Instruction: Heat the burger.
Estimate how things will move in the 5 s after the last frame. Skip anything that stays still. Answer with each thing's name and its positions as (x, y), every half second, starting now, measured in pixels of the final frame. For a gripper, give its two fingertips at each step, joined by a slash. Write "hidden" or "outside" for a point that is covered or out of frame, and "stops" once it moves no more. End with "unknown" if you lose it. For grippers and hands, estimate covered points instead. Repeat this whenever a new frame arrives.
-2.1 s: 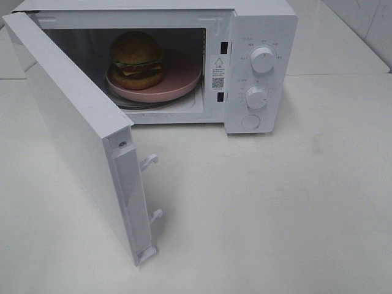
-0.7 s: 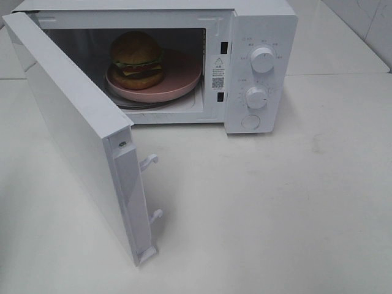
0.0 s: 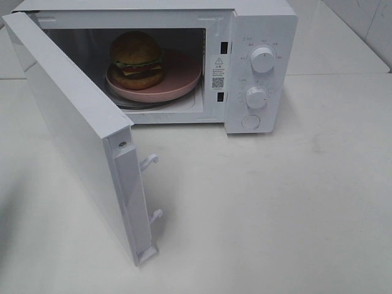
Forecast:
white microwave door: (83, 130) (83, 130) (89, 127) (103, 116) (119, 97) (124, 84) (127, 73) stops
left gripper: outside outside outside (74, 97)/(78, 101) (113, 84)/(116, 88) (151, 76)/(154, 79) (171, 68)/(175, 70) (173, 66)/(177, 68) (175, 85)/(178, 87) (186, 173)/(188, 177) (112, 175)/(112, 180)

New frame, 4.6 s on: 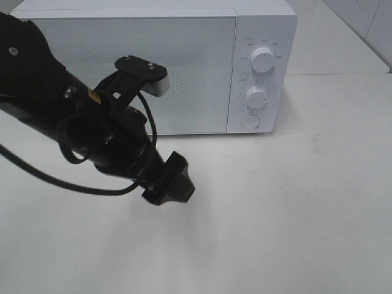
left gripper: (188, 190)/(190, 195) (93, 171)/(92, 177) (37, 160)/(33, 166) outside outside outside outside outside outside outside outside

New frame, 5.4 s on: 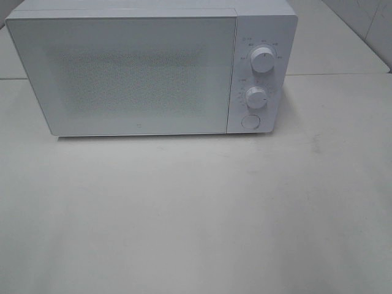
right gripper: outside outside (361, 96)/(365, 91) (346, 102)/(350, 98) (313, 115)/(318, 112) (283, 119)/(297, 116) (259, 114)/(287, 113) (242, 108)/(279, 106) (237, 98)/(277, 97) stops

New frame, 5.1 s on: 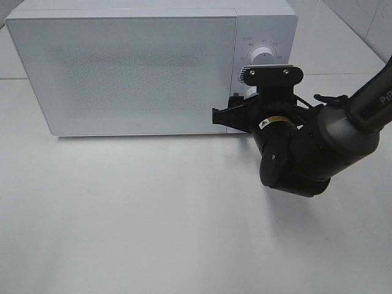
right gripper: (236, 99)/(276, 97) (246, 97)/(266, 97) (246, 96)/(266, 97) (249, 94)/(263, 100) (252, 91)/(258, 103) (255, 88)/(254, 106) (256, 88)/(253, 107) (257, 88)/(253, 107) (257, 88)/(254, 107) (251, 75)/(245, 115) (252, 85)/(238, 114)

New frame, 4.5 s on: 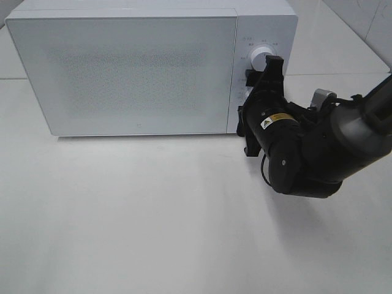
right gripper: (251, 75)/(245, 115) (252, 85)/(238, 114) (256, 99)/(236, 122) (275, 134)/(265, 156) (303, 159)/(301, 167) outside outside outside outside outside outside

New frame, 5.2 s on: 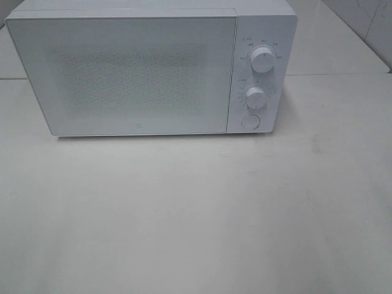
right gripper: outside (375, 83)/(380, 78) (353, 87)/(358, 82) (330, 108)/(335, 104) (294, 123)/(299, 120) (268, 127)/(273, 125) (255, 126)/(260, 125) (261, 122)/(265, 124) (267, 125)/(269, 128) (267, 128)/(268, 133) (260, 128)/(260, 132)

